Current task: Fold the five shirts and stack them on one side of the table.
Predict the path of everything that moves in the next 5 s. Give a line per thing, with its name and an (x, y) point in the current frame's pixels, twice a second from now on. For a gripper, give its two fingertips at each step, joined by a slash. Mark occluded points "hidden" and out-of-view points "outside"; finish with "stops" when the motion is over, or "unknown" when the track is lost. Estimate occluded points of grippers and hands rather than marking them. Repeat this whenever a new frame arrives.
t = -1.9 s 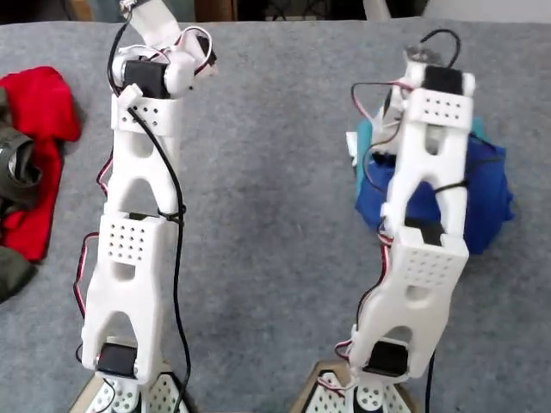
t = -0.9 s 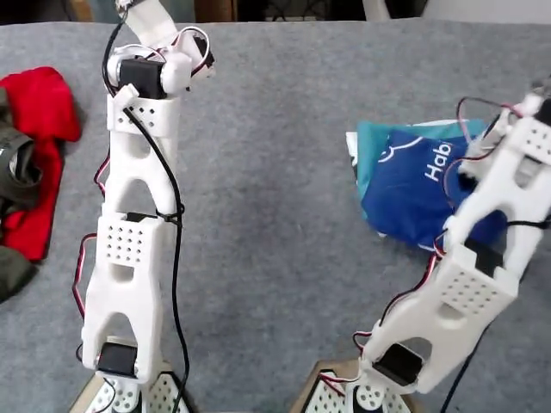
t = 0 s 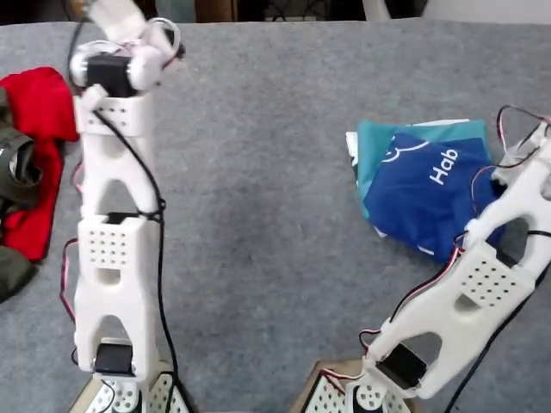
dark olive shirt: (9, 194) (9, 194) (9, 194) (9, 194) (9, 184) (44, 176) (134, 195) (205, 216) (204, 243) (202, 269) (202, 269)
left gripper: (136, 79)/(146, 76) outside outside outside outside outside outside (165, 201)/(175, 207) (93, 253)/(111, 254) (22, 305)/(47, 301) (17, 312)/(43, 306)
right gripper: (498, 203)/(506, 206) (458, 188)/(468, 191) (457, 146)/(473, 151) (446, 128)/(467, 133) (431, 138)/(453, 142) (425, 155)/(446, 158) (421, 172)/(442, 174) (407, 186)/(429, 187) (354, 193)/(376, 189) (301, 200)/(323, 191) (289, 198)/(310, 190)

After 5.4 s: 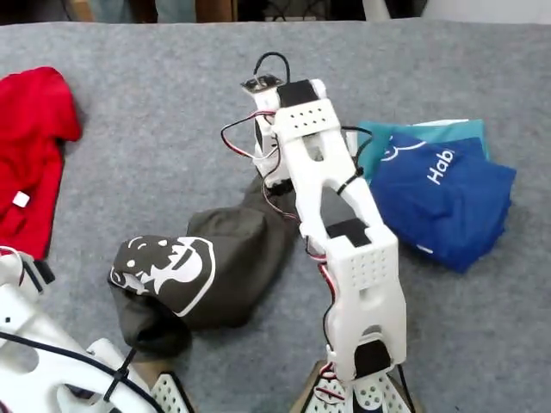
dark olive shirt: (202, 269) (202, 271) (202, 273) (202, 273) (202, 273) (202, 274) (196, 263) (153, 251) (122, 255) (108, 261) (103, 264)
left gripper: (13, 317)/(39, 310) (39, 300)/(64, 293) (65, 284)/(90, 277) (72, 272)/(96, 267) (93, 256)/(116, 255) (151, 243)/(174, 245) (143, 211)/(154, 213) (75, 208)/(84, 208) (28, 244)/(37, 240) (13, 272)/(22, 266) (10, 282)/(18, 277)
right gripper: (280, 196)/(300, 189) (286, 223)/(300, 216) (293, 250)/(300, 244) (297, 257)/(304, 251) (300, 265)/(307, 258) (297, 269)/(304, 263) (300, 254)/(311, 244) (299, 249)/(317, 234) (278, 238)/(298, 224) (226, 230)/(245, 216) (184, 233)/(203, 218)

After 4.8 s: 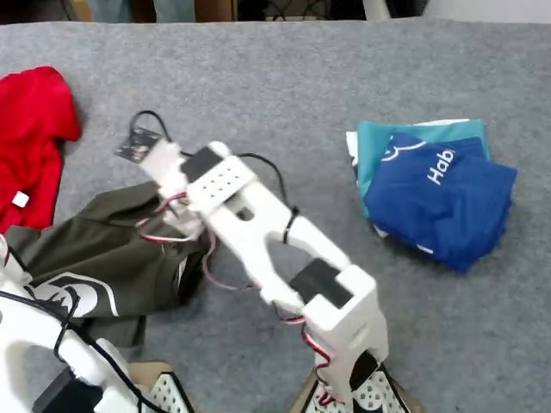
dark olive shirt: (103, 263) (103, 264) (107, 265) (117, 265) (123, 265) (123, 264) (123, 264) (123, 264) (123, 264) (134, 255) (159, 233)
left gripper: (10, 281)/(19, 276) (9, 284)/(18, 279) (9, 285)/(17, 280) (9, 285)/(17, 280) (9, 285)/(17, 280) (9, 285)/(17, 280) (9, 286)/(18, 280) (10, 287)/(21, 281) (10, 288)/(23, 281) (10, 284)/(27, 276) (15, 266)/(35, 256)
right gripper: (188, 234)/(207, 219) (179, 232)/(198, 217) (191, 240)/(207, 227) (208, 239)/(222, 228) (199, 212)/(217, 200) (184, 192)/(203, 179) (178, 191)/(196, 179) (177, 196)/(192, 185) (176, 199)/(189, 191) (198, 176)/(205, 172) (259, 136)/(267, 133)

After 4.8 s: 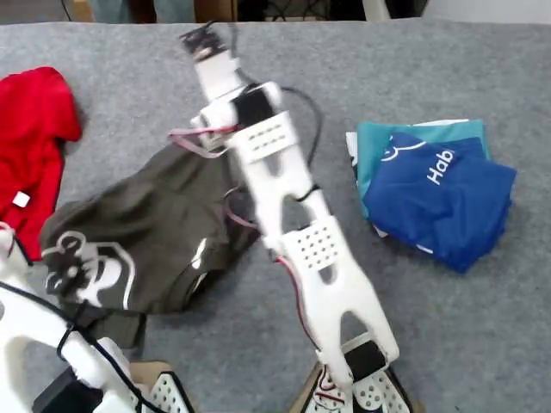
dark olive shirt: (150, 241) (168, 225) (168, 226) (171, 225) (186, 220) (202, 214) (211, 211) (211, 211) (211, 211) (211, 204) (220, 214)
left gripper: (10, 277)/(29, 267) (21, 254)/(42, 244) (28, 249)/(50, 239) (48, 236)/(70, 225) (72, 212)/(94, 200) (96, 188)/(118, 174) (107, 158)/(127, 145) (115, 165)/(135, 153) (125, 163)/(133, 158) (123, 156)/(130, 152) outside
right gripper: (226, 146)/(233, 143) (293, 126)/(301, 124) (292, 128)/(301, 127) (295, 133)/(304, 131) (318, 135)/(326, 132) (340, 137)/(348, 133) (353, 138)/(361, 134) (353, 138)/(361, 134) (353, 138)/(361, 134) (352, 110)/(359, 108) (392, 107)/(403, 105)

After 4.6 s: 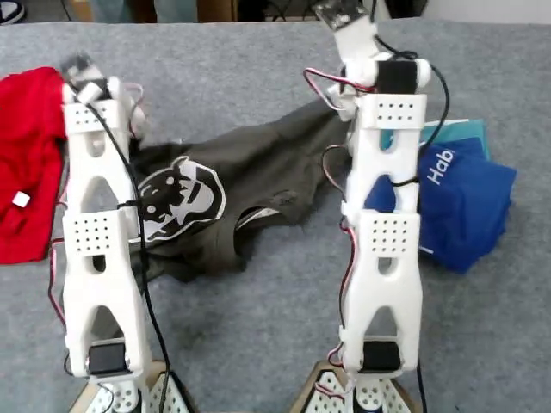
dark olive shirt: (211, 202) (222, 217) (234, 231) (245, 245) (263, 191) (259, 203) (250, 237) (215, 181) (207, 168) (209, 176) (209, 195)
left gripper: (122, 155)/(130, 151) outside outside outside outside outside outside (7, 89)/(15, 91) (12, 55)/(21, 57) (45, 105)/(53, 105) (53, 161)/(62, 160)
right gripper: (351, 105)/(359, 102) (402, 107)/(414, 106) (453, 110)/(470, 110) (504, 112)/(525, 114) (501, 22)/(523, 22) (453, 7)/(477, 6) (396, 15)/(422, 14) (271, 7)/(284, 3) (262, 5)/(274, 2) (282, 14)/(294, 9) (295, 76)/(306, 71)

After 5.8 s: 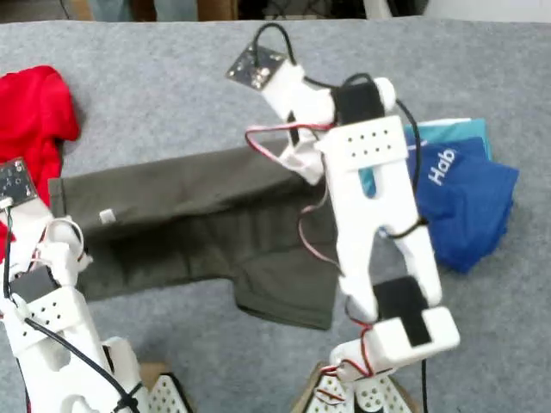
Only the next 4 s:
left gripper: (67, 250)/(76, 248) (69, 262)/(77, 260) (70, 275)/(79, 273) (70, 285)/(79, 282) (68, 292)/(78, 288) (66, 300)/(78, 295) (52, 299)/(71, 291) (54, 281)/(75, 276) (62, 282)/(84, 278)
right gripper: (315, 176)/(324, 172) (320, 201)/(329, 197) (325, 226)/(334, 222) (327, 238)/(337, 232) (327, 241)/(339, 234) (327, 245)/(342, 236) (324, 242)/(342, 231) (299, 232)/(319, 221) (284, 236)/(304, 224)

